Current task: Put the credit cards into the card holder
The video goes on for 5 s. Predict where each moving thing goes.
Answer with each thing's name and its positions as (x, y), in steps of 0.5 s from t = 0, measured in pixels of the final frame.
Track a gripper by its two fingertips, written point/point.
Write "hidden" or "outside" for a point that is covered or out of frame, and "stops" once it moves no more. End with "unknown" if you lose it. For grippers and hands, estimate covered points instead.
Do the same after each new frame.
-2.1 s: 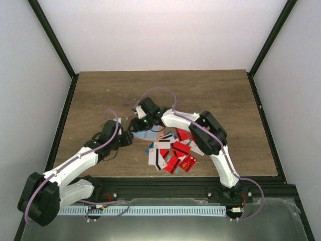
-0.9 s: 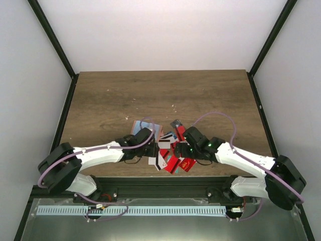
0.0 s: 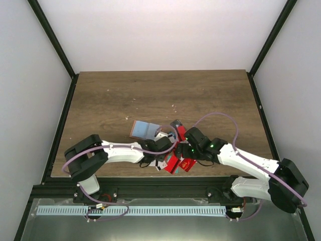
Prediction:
white card with black stripe: (154, 158) (153, 164) (151, 170) (150, 175) (150, 175) (151, 174) (157, 168) (166, 157) (169, 152) (170, 151) (168, 146)
white card with black stripe: (160, 161) (159, 165) (158, 169) (157, 172) (156, 172) (155, 169) (160, 164) (169, 158) (173, 157) stops
red card with black stripe: (173, 164) (172, 164) (172, 164) (171, 164) (168, 163) stops
robot's left gripper: (155, 149)/(163, 152) (155, 159)/(163, 162) (152, 162)/(161, 165) (147, 166)/(155, 169) (147, 170)/(154, 172) (147, 170)/(154, 172) (145, 168)/(152, 170) (150, 159)/(157, 161) (161, 159)/(166, 161) (164, 158)/(164, 158) (162, 152)/(162, 152)
robot's right gripper: (175, 152)/(192, 153) (172, 154)/(188, 156) (167, 164)/(180, 165) (164, 176)/(174, 179) (160, 179)/(167, 183) (156, 175)/(157, 177) (159, 173)/(159, 174) (170, 161)/(170, 161) (172, 157)/(172, 157) (173, 157)/(174, 158) (174, 156)/(181, 160)

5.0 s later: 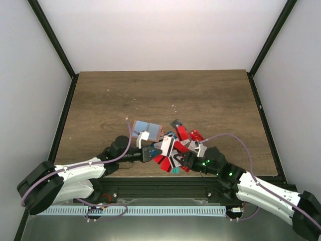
white card with black stripe: (168, 146) (168, 146) (165, 140) (159, 134) (152, 130) (152, 132) (151, 131) (150, 130) (149, 129) (148, 128) (145, 128)
robot's left gripper: (162, 152)/(162, 152) (162, 151)/(162, 151) (161, 149)/(161, 149) (143, 129)/(148, 128) (130, 127)/(136, 125) stops
robot's right gripper: (174, 156)/(181, 159) (174, 144)/(176, 144) (170, 143)/(171, 143) (164, 132)/(165, 132) (153, 126)/(153, 126) (154, 131)/(154, 131) (153, 129)/(153, 129) (153, 128)/(153, 128) (152, 126)/(152, 126) (150, 126)/(150, 126) (148, 126)/(148, 126)

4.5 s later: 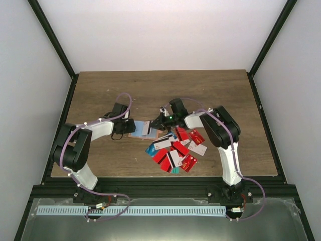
white card with black stripe: (147, 128) (145, 128) (142, 128) (139, 128) stops
white card with black stripe: (174, 159) (174, 159) (174, 159) (174, 159) (174, 159) (174, 159) (174, 159) (175, 159) (176, 161) (178, 168) (178, 171)
red card with black stripe: (168, 163) (168, 163) (168, 163) (168, 163) (168, 163) (168, 163) (168, 163) (168, 163) (168, 163) (169, 169) (170, 171)
red card with black stripe: (180, 148) (180, 148) (180, 148) (180, 148) (180, 148) (180, 148) (180, 148) (181, 148) (185, 148) (186, 153) (186, 155)
robot's left gripper: (130, 128)/(135, 127) (130, 128)/(135, 127) (130, 128)/(135, 127) (130, 129)/(135, 128) (130, 129)/(135, 128) (128, 129)/(134, 128) (134, 129)/(140, 129) (163, 146)/(168, 148) (174, 151)/(179, 153) (177, 160)/(182, 162) (177, 160)/(182, 162)
robot's right gripper: (150, 126)/(150, 126) (147, 126)/(147, 126) (145, 126)/(146, 126) (141, 126)/(141, 126) (139, 126)/(141, 128) (140, 122)/(149, 125) (162, 136)/(175, 137) (176, 158)/(189, 160) (180, 164)/(192, 168) (180, 175)/(191, 179) (179, 176)/(187, 180)

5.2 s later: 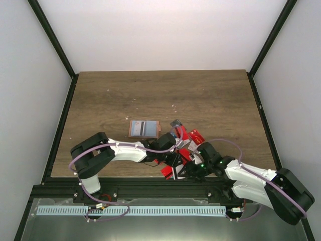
white card with black stripe: (178, 171) (176, 171) (176, 171) (176, 171) (175, 171) (175, 172) (173, 165) (173, 157) (173, 149) (174, 140) (174, 137)
teal card: (177, 171) hidden hidden hidden hidden hidden hidden hidden hidden (170, 137) (170, 137)
red card with black stripe: (170, 171) (170, 171) (170, 171) (170, 171) (169, 171) (169, 171) (166, 167) (164, 163) (161, 163) (158, 162) (157, 162)
red card with black stripe: (161, 158) (161, 158) (161, 158) (161, 158) hidden hidden hidden (161, 156) (161, 154) (161, 152) (161, 151)
robot's left gripper: (177, 160)/(182, 162) (177, 160)/(182, 162) (176, 160)/(181, 162) (172, 158)/(178, 161) (171, 161)/(177, 164) (171, 163)/(176, 165) (169, 164)/(174, 165) (158, 146)/(164, 148) (153, 140)/(159, 142) (163, 143)/(167, 145) (161, 141)/(165, 143)
robot's right gripper: (178, 175)/(184, 179) (180, 175)/(181, 176) (179, 176)/(183, 177) (178, 177)/(184, 180) (176, 177)/(180, 180) (176, 177)/(178, 178) (176, 176)/(176, 176) (174, 162)/(175, 163) (174, 146)/(174, 146) stops

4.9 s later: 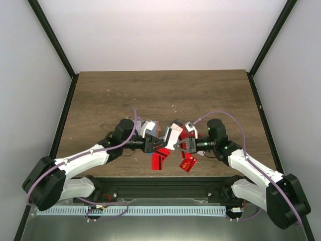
white card with black stripe: (174, 137) (174, 137) (174, 137) (173, 142) (166, 160) (166, 164) stops
white card with black stripe: (172, 139) (172, 139) (172, 139) (172, 139) (172, 140) (169, 138) (153, 131) (141, 126) (141, 124) (144, 124) (146, 124)
teal card: (170, 137) (170, 137) (170, 137) (171, 138) (171, 138) hidden hidden (166, 155) stops
robot's left gripper: (163, 142)/(166, 144) (161, 139)/(165, 141) (165, 141)/(168, 143) (166, 141)/(169, 143) (167, 142)/(168, 143) (169, 143)/(169, 143) (150, 131)/(150, 131) (139, 128)/(139, 128) (141, 126)/(141, 126) (142, 126)/(142, 126) (145, 126)/(145, 126)
robot's right gripper: (174, 146)/(174, 146) (174, 146)/(174, 146) (174, 147)/(174, 147) (174, 147)/(174, 147) (174, 147)/(174, 147) (174, 148)/(176, 148) (174, 146)/(179, 147) (164, 130)/(169, 131) (161, 132)/(166, 134) (161, 132)/(164, 133) (161, 134)/(163, 134)

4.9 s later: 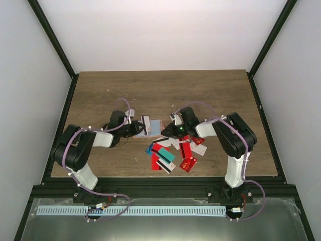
white card with black stripe: (146, 124) (146, 126) (147, 127) (149, 127) (150, 127) (153, 127) (155, 128) (154, 128) (152, 129) stops
robot's left gripper: (145, 126)/(145, 126) (145, 127)/(145, 127) (145, 130)/(146, 130) (147, 129)/(147, 129) (147, 129)/(148, 129) (150, 130)/(150, 130) (152, 130)/(153, 129) (147, 132)/(153, 131) (136, 130)/(146, 128) (132, 130)/(143, 129) (133, 130)/(143, 129)
robot's right gripper: (161, 134)/(163, 134) (161, 134)/(163, 135) (160, 134)/(162, 135) (160, 134)/(162, 135) (160, 134)/(162, 135) (160, 134)/(162, 135) (160, 134)/(162, 135) (160, 134)/(161, 134) (160, 131)/(162, 131) (148, 129)/(150, 129) (146, 129)/(147, 129)

